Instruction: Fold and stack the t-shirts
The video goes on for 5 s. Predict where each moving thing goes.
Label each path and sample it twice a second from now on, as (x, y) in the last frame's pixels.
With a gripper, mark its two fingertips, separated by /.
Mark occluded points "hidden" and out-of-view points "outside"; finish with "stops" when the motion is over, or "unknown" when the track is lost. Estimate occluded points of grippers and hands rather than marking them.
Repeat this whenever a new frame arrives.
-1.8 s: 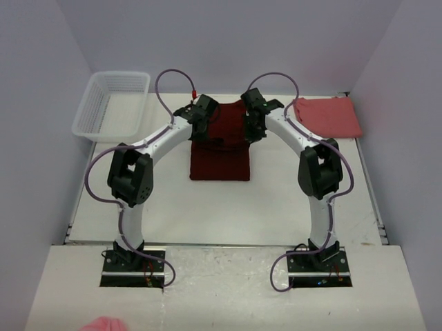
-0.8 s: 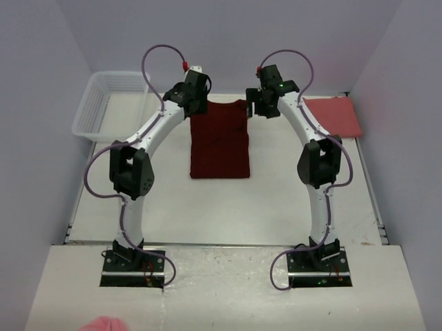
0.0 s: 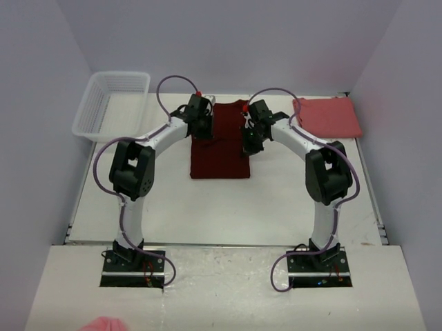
robot's left gripper: (212, 137)/(212, 137) (191, 151)/(193, 151) (185, 161)/(189, 161) (182, 165)/(186, 165) (178, 168)/(187, 167) (183, 176)/(194, 175) (187, 178)/(198, 177) (193, 176)/(196, 175) stops
robot's right gripper: (241, 157)/(241, 157) (247, 174)/(255, 174) (245, 176)/(253, 176) (244, 173)/(250, 174) (246, 174)/(246, 174) (246, 174)/(246, 174) (246, 174)/(246, 174) (246, 174)/(246, 174) (246, 174)/(246, 174) (243, 175)/(252, 176) (246, 177)/(249, 177)

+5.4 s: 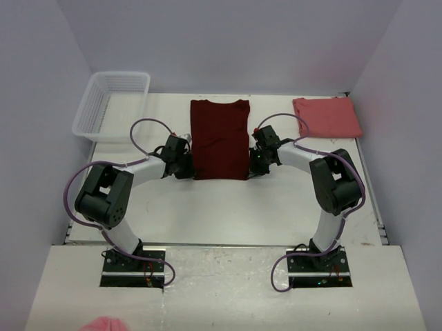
dark red t-shirt: (220, 140) (217, 156) (218, 166) (220, 176) (221, 186) (219, 174) (219, 167) (218, 159) stops
robot's left gripper: (196, 176)/(196, 176) (199, 192)/(199, 192) (198, 212)/(198, 212) (192, 214)/(192, 214) (189, 218)/(189, 218) (190, 187)/(190, 187) (191, 156)/(191, 156) (195, 138)/(196, 137) (176, 123)/(193, 121) (226, 141)/(226, 141) (235, 142)/(235, 142)
robot's right gripper: (247, 177)/(247, 177) (248, 187)/(248, 187) (255, 205)/(255, 205) (256, 212)/(256, 212) (258, 220)/(258, 220) (252, 184)/(252, 184) (250, 156)/(250, 156) (247, 137)/(251, 137) (249, 130)/(263, 130) (241, 158)/(241, 158) (236, 168)/(236, 168)

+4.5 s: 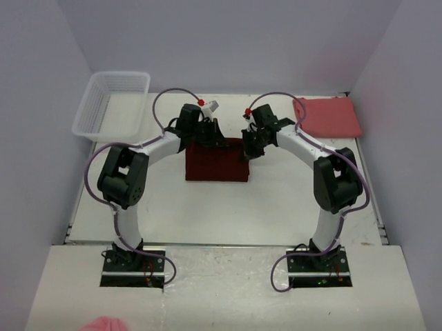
robot's left gripper: (228, 143)/(228, 143) (236, 141)/(236, 141) (219, 130)/(219, 130) (206, 121)/(206, 121) (208, 119)/(208, 119) (236, 147)/(236, 147) (231, 154)/(231, 154) (223, 160)/(223, 160) stops
robot's right gripper: (239, 161)/(239, 161) (236, 168)/(236, 168) (238, 172)/(238, 172) (239, 171)/(239, 171) (234, 140)/(234, 140) (245, 155)/(249, 155) (236, 157)/(255, 160) (234, 160)/(250, 166) (234, 159)/(250, 166) (229, 161)/(244, 170) (231, 163)/(241, 169)

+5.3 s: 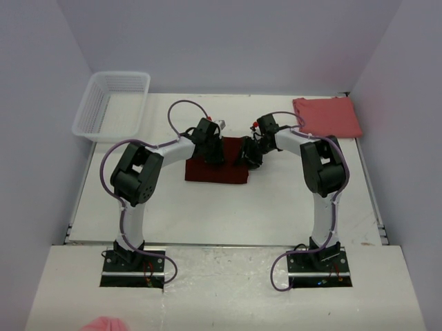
dark red t-shirt: (218, 160) (216, 158) (227, 143) (263, 119) (277, 110) (287, 106) (296, 102) (301, 100) (303, 99) (305, 101) (312, 106)
robot's left gripper: (225, 162)/(225, 162) (224, 161)/(224, 161) (222, 135)/(222, 135) (215, 153)/(215, 153) (216, 156)/(217, 156) (216, 156)/(217, 156) (217, 157)/(217, 157) (217, 157)/(217, 157) (217, 157)/(217, 157) (217, 157)/(217, 157) (216, 163)/(217, 163)
robot's right gripper: (234, 166)/(240, 170) (236, 166)/(236, 166) (244, 144)/(245, 144) (279, 118)/(279, 118) (293, 105)/(294, 105) (303, 103)/(303, 103) (314, 93)/(314, 93) (316, 96)/(316, 96) (320, 93)/(321, 93) (321, 91)/(322, 91) (329, 98)/(330, 98)

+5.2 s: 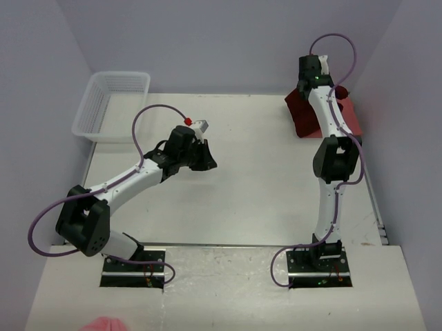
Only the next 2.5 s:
dark red t-shirt: (315, 108) (318, 110) (322, 113) (325, 114) stops
robot's left gripper: (216, 164)/(216, 164) (216, 166)/(217, 166) (217, 169)/(217, 169) (218, 170)/(218, 171) (217, 174)/(218, 174) (213, 157)/(214, 157)
robot's right gripper: (332, 99)/(332, 99) (338, 100)/(338, 100) (340, 104)/(340, 104) (345, 107)/(345, 107) (340, 93)/(359, 91) (288, 82)/(314, 84)

